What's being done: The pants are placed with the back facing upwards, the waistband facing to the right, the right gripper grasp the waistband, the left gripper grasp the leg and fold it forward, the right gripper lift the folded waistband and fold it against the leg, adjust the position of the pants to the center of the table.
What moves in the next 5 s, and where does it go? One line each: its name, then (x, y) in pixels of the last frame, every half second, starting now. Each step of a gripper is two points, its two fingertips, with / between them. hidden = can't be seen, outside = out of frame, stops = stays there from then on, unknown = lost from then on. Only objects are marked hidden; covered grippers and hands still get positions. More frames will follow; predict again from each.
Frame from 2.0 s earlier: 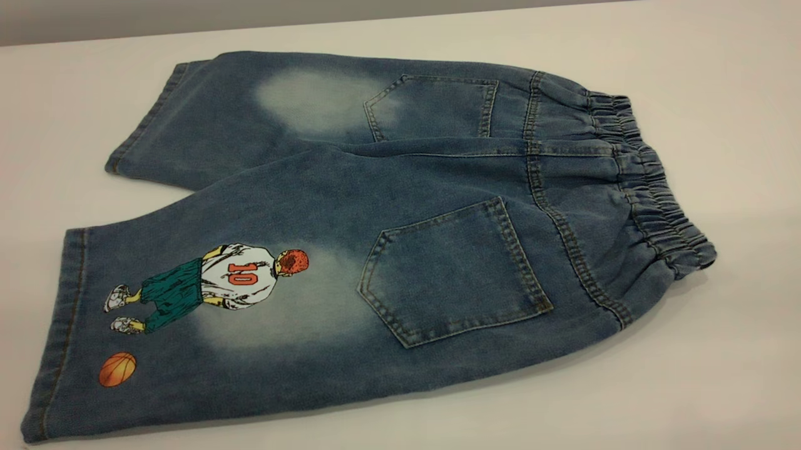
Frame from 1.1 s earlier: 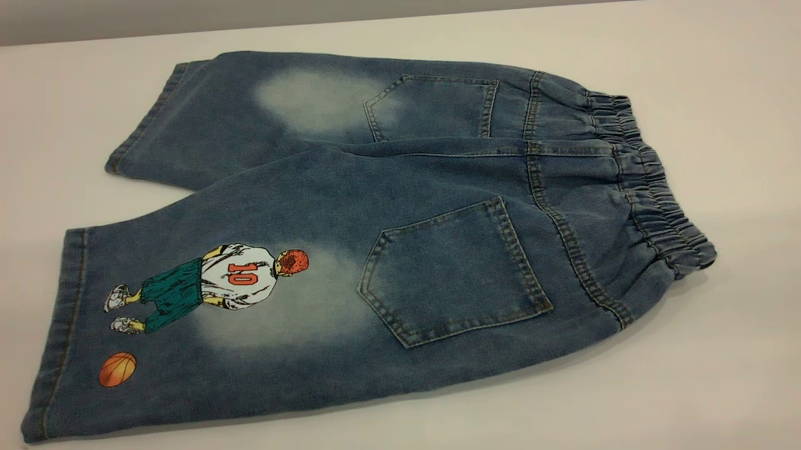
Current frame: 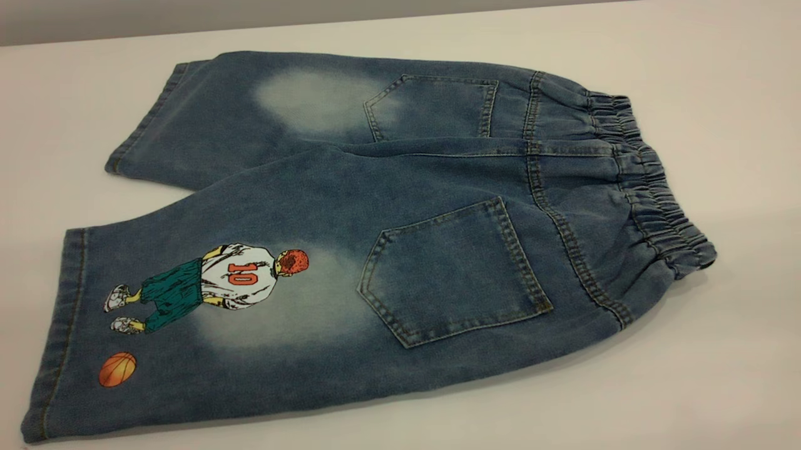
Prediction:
robot's left gripper: outside outside outside outside outside/(15, 28) outside/(17, 19) (1, 20)/(27, 12) (25, 18)/(50, 13) (26, 19)/(51, 14) (24, 31)/(49, 27) (7, 263)/(29, 276)
robot's right gripper: outside outside outside outside (793, 140)/outside (700, 270)/(744, 289) (677, 244)/(708, 272) (665, 248)/(690, 281) (651, 250)/(674, 282) (642, 251)/(661, 278) (644, 255)/(646, 258)

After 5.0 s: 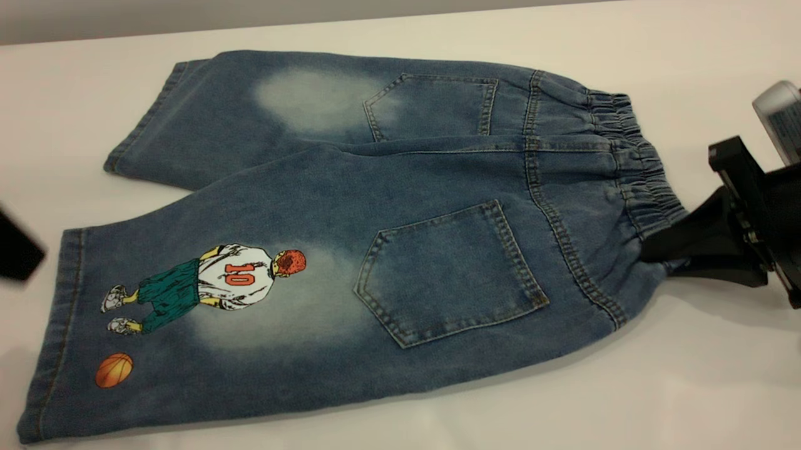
blue denim shorts: (357, 235) (355, 235) (355, 234) (354, 234) (354, 234) (354, 234) (354, 234) (354, 234) (354, 234) (351, 230) (334, 200)
robot's left gripper: (10, 246)/(33, 257) outside outside (4, 396)/(15, 428) (19, 393)/(31, 424) (24, 388)/(31, 422) (23, 390)/(30, 423) (35, 390)/(45, 422) (46, 407)/(48, 418) (43, 387)/(45, 394) (37, 186)/(40, 190)
robot's right gripper: (646, 258)/(648, 261) (635, 240)/(637, 244) (633, 236)/(635, 240) (629, 228)/(631, 232) (629, 227)/(630, 231) (629, 227)/(631, 231) (629, 227)/(631, 231) (629, 227)/(631, 231) (629, 227)/(631, 232) (621, 207)/(623, 212) (622, 203)/(623, 209)

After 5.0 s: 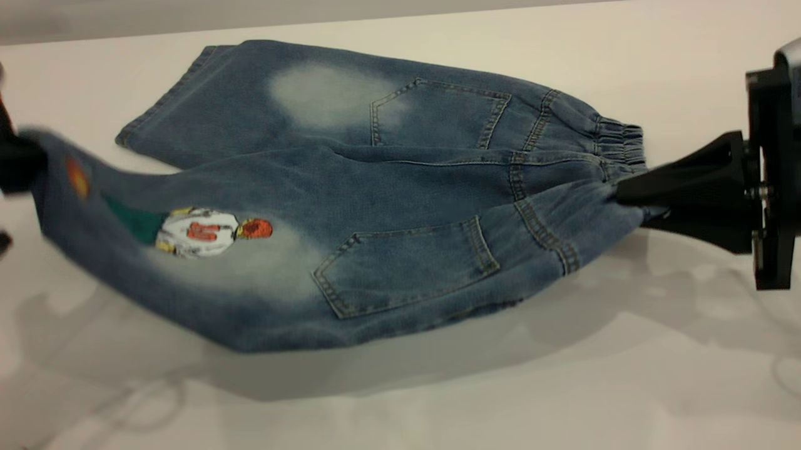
blue denim shorts: (333, 198) (341, 157) (349, 116) (357, 101) (364, 106) (370, 117) (375, 129) (378, 135) stops
robot's left gripper: (33, 169)/(37, 173) (19, 17)/(23, 21) outside outside (149, 12)/(152, 14) outside outside outside outside outside outside
robot's right gripper: (622, 200)/(623, 206) (628, 143)/(628, 150) (626, 75)/(626, 82) (637, 81)/(638, 88) (638, 77)/(640, 83) (636, 66)/(637, 72) (637, 58)/(641, 77) outside/(632, 25) (583, 41)/(594, 101) (591, 131)/(610, 182) (594, 148)/(614, 197)

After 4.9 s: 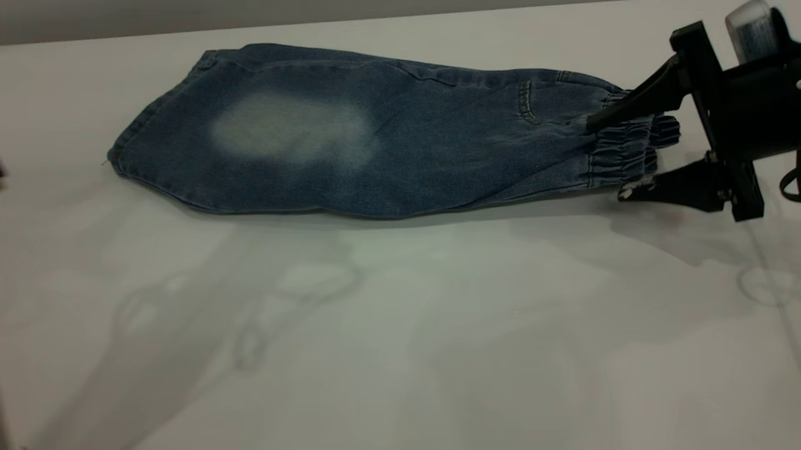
blue denim shorts: (378, 135) (378, 135) (379, 134) (385, 134) (382, 120) (438, 125) (461, 131) (460, 133) (459, 135) (450, 147) (439, 156)
robot's left gripper: outside outside outside outside (339, 53)/(365, 71) (476, 117)/(498, 134) (507, 96)/(530, 114) (413, 112)/(430, 131) (355, 151)/(368, 165) (391, 169)/(404, 184) (352, 80)/(368, 95)
robot's right gripper: (596, 134)/(615, 183) (580, 152)/(597, 198) (589, 144)/(609, 185) (605, 166)/(607, 171) (591, 83)/(593, 89) outside outside outside outside outside outside

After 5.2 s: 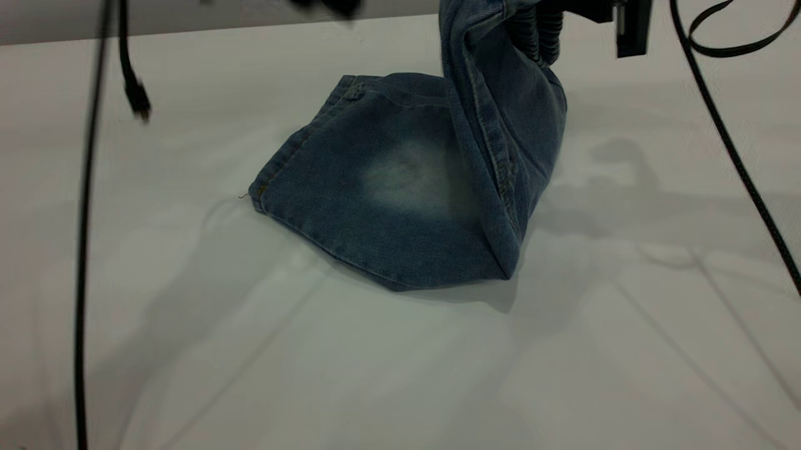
blue denim shorts: (436, 157) (423, 168) (411, 169) (398, 162) (386, 155) (386, 155) (386, 155) (385, 155) (384, 156) (382, 156) (393, 176)
robot's right gripper: outside (424, 41)/(427, 46) (390, 53)/(394, 56) (339, 34)/(365, 49) outside/(293, 14) (260, 14)/(310, 62) (256, 17)/(319, 49) (352, 87)/(399, 117) (258, 123)/(287, 164) (264, 154)/(290, 194) (288, 231)/(335, 257)

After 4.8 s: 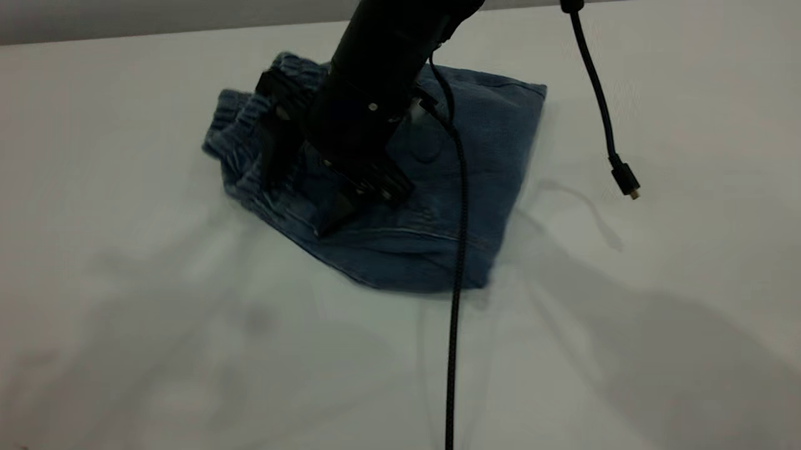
blue denim shorts: (388, 172) (400, 181) (405, 185) stops
robot's right gripper: (275, 195)/(313, 228) (325, 252)/(380, 266) (291, 128)/(351, 139) outside outside outside outside outside outside outside outside

